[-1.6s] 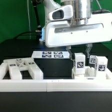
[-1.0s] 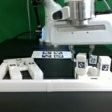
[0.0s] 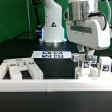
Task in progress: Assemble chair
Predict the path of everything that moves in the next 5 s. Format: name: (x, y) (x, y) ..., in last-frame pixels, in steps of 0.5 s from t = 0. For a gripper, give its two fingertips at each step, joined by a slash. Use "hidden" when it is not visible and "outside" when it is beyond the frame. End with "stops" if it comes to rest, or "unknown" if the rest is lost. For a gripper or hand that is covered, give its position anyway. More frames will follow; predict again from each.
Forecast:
gripper: (83, 58)/(88, 60) (78, 57)/(93, 60) (74, 59)/(95, 59) (73, 60)/(93, 58) (77, 60)/(89, 58) (78, 59)/(88, 59) (79, 59)/(87, 60) (80, 59)/(87, 60) (75, 59)/(92, 61) (72, 60)/(93, 59) (72, 61)/(92, 59)

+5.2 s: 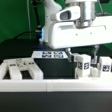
white chair leg: (84, 67) (83, 67) (83, 67) (83, 68) (84, 68) (84, 68) (83, 68) (82, 68) (82, 68) (83, 68) (84, 68)
gripper: (72, 61)/(91, 59) (77, 61)/(86, 60) (78, 60)/(88, 61) (81, 60)/(88, 62) (80, 60)/(90, 63) (73, 61)/(93, 62) (71, 62)/(93, 61) (71, 63)/(90, 61) (77, 62)/(86, 61) (80, 62)/(89, 62) (81, 61)/(88, 63)

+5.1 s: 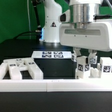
gripper: (81, 61)/(88, 63) (76, 60)/(94, 63) (74, 61)/(95, 61) (74, 62)/(95, 61) (78, 62)/(91, 61) (80, 61)/(89, 61) (79, 61)/(88, 62) (81, 61)/(88, 62) (77, 60)/(92, 63) (72, 61)/(94, 62) (73, 62)/(93, 62)

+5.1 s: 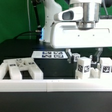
white chair leg: (83, 69) (83, 69) (83, 69) (83, 69) (84, 69) (84, 69) (84, 69) (84, 69) (83, 69) (82, 69) (81, 68)
white chair leg: (106, 69) (105, 69) (105, 69) (106, 69) (106, 69) (106, 69) (106, 69) (106, 69) (104, 69) (104, 69) (103, 69)
white chair seat: (93, 77) (93, 77) (92, 77) (93, 77) (93, 77) (93, 77) (93, 77) (93, 77) (91, 77) (91, 77) (91, 75)
gripper: (73, 62)/(93, 61) (74, 63)/(91, 62) (78, 62)/(88, 62) (79, 62)/(88, 63) (80, 61)/(89, 63) (74, 61)/(94, 63) (74, 62)/(95, 62) (73, 63)/(91, 62) (78, 63)/(86, 62) (78, 62)/(87, 62) (77, 61)/(86, 62)

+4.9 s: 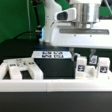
white chair leg: (81, 68) (79, 68) (79, 68) (79, 68) (79, 68) (79, 68) (79, 68) (79, 67) (78, 67) (76, 62) (73, 52)
white chair leg: (104, 69) (101, 69) (101, 69) (101, 69) (101, 69) (101, 69) (101, 69) (101, 69) (100, 69) (98, 64) (96, 53)
white chair seat: (91, 75) (89, 75) (89, 75) (89, 75) (89, 75) (89, 75) (89, 75) (89, 75) (88, 75) (86, 71) (83, 60)
gripper: (77, 61)/(87, 62) (73, 60)/(88, 61) (73, 54)/(93, 55) (74, 54)/(94, 54) (73, 58)/(92, 59) (71, 66)/(90, 68) (70, 71)/(88, 73) (70, 73)/(88, 74) (75, 73)/(82, 74) (75, 66)/(82, 67) (71, 55)/(78, 55)

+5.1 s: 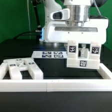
white chair leg: (72, 50) (68, 54) (64, 59) (59, 64) (58, 67) (59, 68) stops
white chair leg: (95, 51) (90, 56) (85, 62) (79, 68) (76, 70) stops
white chair seat: (83, 58) (78, 58) (74, 59) (70, 60) (70, 60) (71, 60) stops
gripper: (71, 55)/(78, 55) (67, 51)/(75, 51) (64, 50)/(71, 51) (61, 49)/(67, 51) (57, 48)/(65, 50) (51, 51)/(68, 54) (46, 58)/(64, 59) (43, 58)/(62, 58) (40, 60)/(60, 60) (36, 59)/(57, 59) (30, 61)/(50, 59)

